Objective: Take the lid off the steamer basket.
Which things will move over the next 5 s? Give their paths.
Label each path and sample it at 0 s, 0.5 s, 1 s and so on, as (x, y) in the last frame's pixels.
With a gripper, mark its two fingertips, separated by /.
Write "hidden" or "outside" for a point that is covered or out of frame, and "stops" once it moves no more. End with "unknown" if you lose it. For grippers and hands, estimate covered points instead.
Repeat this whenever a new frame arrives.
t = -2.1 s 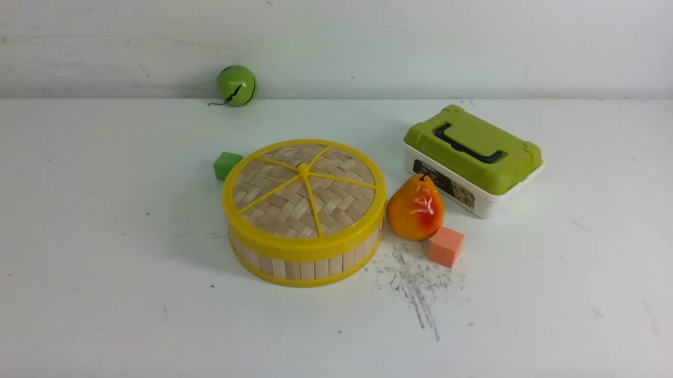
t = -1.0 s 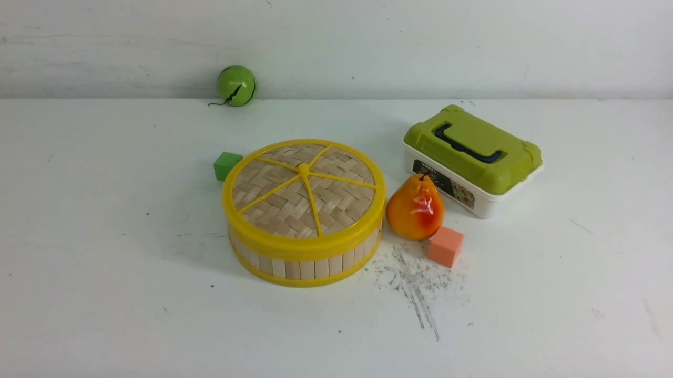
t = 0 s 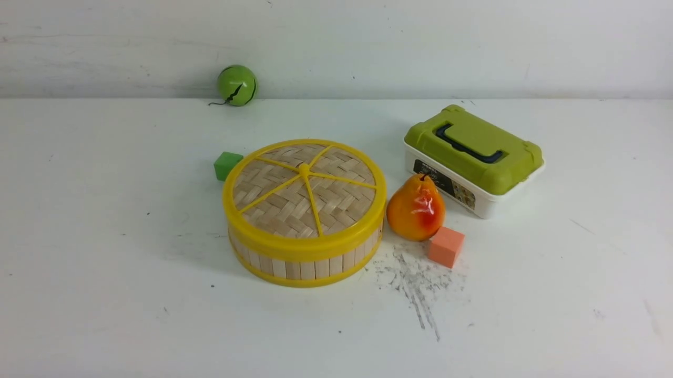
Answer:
yellow-rimmed woven steamer lid: (305, 196) (305, 196) (305, 196) (305, 196) (305, 196) (305, 196) (305, 196) (305, 196) (305, 196) (305, 196) (300, 165)
robot's left gripper: outside outside outside outside outside outside (131, 264)/(131, 264) (272, 198)/(272, 198) (302, 125)/(303, 125) (298, 159)/(324, 164) (303, 167)/(311, 169)

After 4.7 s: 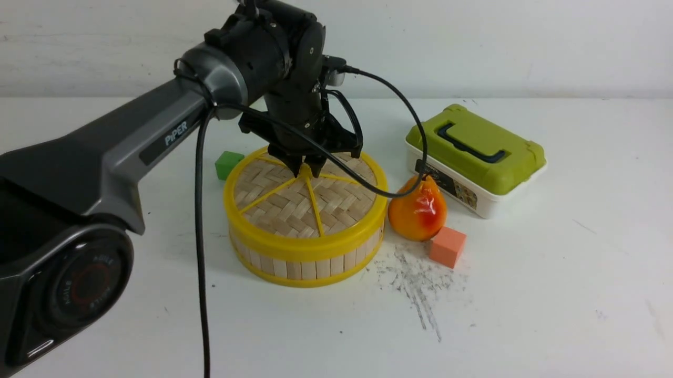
yellow-rimmed woven steamer lid: (305, 196) (297, 149) (159, 53) (102, 198) (120, 212) (139, 226) (146, 232) stops
robot's left gripper: (300, 166)/(318, 170) (300, 151)/(308, 153) (153, 7)/(164, 8) (87, 165)/(97, 165) (133, 208)/(141, 207) (94, 86)/(112, 81) outside (1, 339)/(1, 339) outside outside outside

